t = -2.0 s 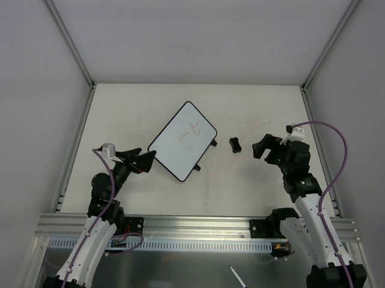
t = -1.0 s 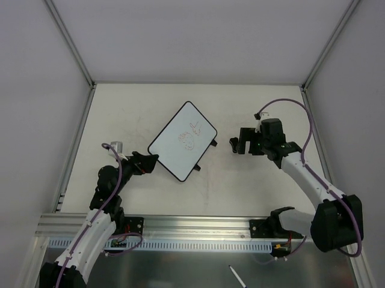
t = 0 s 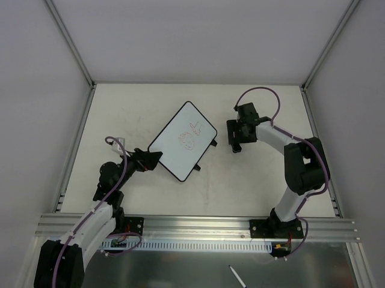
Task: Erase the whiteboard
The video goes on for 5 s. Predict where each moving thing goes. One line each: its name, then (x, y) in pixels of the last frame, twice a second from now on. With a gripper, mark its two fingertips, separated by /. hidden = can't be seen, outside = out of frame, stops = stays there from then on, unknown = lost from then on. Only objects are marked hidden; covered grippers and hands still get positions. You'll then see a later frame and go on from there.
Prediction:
black bone-shaped eraser: (235, 145) (235, 145) (236, 145) (234, 143) (234, 141) (235, 140) (234, 139) (219, 136) (199, 135) (184, 134) (178, 132)
left gripper: (162, 152)/(149, 152) (163, 151)/(150, 151) (163, 151)/(150, 151) (162, 152)/(151, 152) (162, 151)/(153, 151) (163, 149)/(157, 149) (163, 146)/(159, 146) stops
right gripper: (230, 145)/(241, 143) (232, 146)/(240, 144) (233, 146)/(239, 144) (231, 144)/(238, 142) (231, 142)/(238, 140) (232, 141)/(239, 139) (231, 140)/(237, 138) (216, 137)/(222, 135) (197, 136)/(203, 134) (181, 135)/(187, 132) (175, 133)/(181, 131)

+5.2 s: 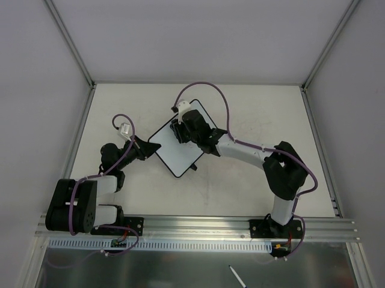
black bone-shaped eraser: (176, 131) (183, 127) (200, 121) (203, 121) (204, 123) (191, 129) (177, 138) (181, 136) (198, 129) (206, 128) (207, 126)
right gripper: (174, 133)/(180, 130) (180, 129)/(186, 126) (198, 122)/(204, 121) (201, 121)/(207, 121) (201, 123)/(207, 122) (188, 130)/(194, 128) (174, 139)/(180, 137) (178, 137)/(184, 135) (195, 130)/(201, 129) (204, 128)/(210, 128) (204, 126)/(210, 127)

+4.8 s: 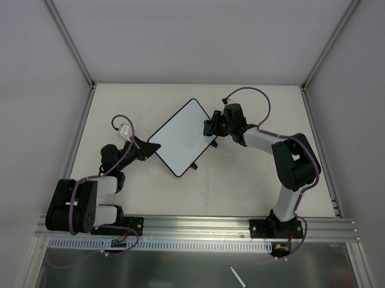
black bone-shaped eraser: (208, 128) (206, 124) (200, 116) (197, 111) (201, 126) (198, 131) (173, 143) (172, 144) (194, 139) (198, 139) (183, 150)
right gripper: (205, 128)/(211, 128) (203, 124)/(209, 125) (197, 116)/(203, 116) (195, 111)/(201, 111) (198, 127)/(204, 126) (195, 132)/(201, 131) (170, 144)/(176, 142) (169, 145)/(175, 143) (191, 140)/(197, 139) (195, 139)/(201, 138) (181, 151)/(187, 149)

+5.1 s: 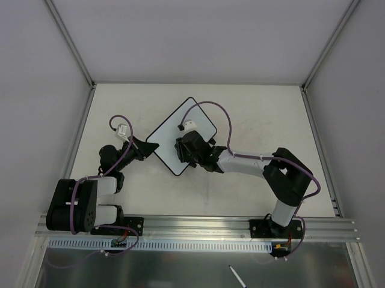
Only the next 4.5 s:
black bone-shaped eraser: (180, 152) (183, 155) (218, 153) (227, 160) (232, 166) stops
left gripper: (159, 145)/(156, 145) (160, 145)/(156, 145) (160, 145)/(156, 145) (160, 145)/(156, 145) (160, 145)/(156, 145) (161, 145)/(154, 145) (162, 145)/(149, 143) (158, 148)/(144, 146) (152, 151)/(138, 151) (149, 154)/(135, 154)
right gripper: (178, 153)/(184, 151) (181, 156)/(187, 153) (215, 154)/(222, 153) (223, 161)/(232, 160) (226, 168)/(237, 167) (226, 167)/(237, 166) (229, 166)/(240, 166) (234, 169)/(245, 170) (240, 176)/(250, 177) (243, 179)/(254, 182)

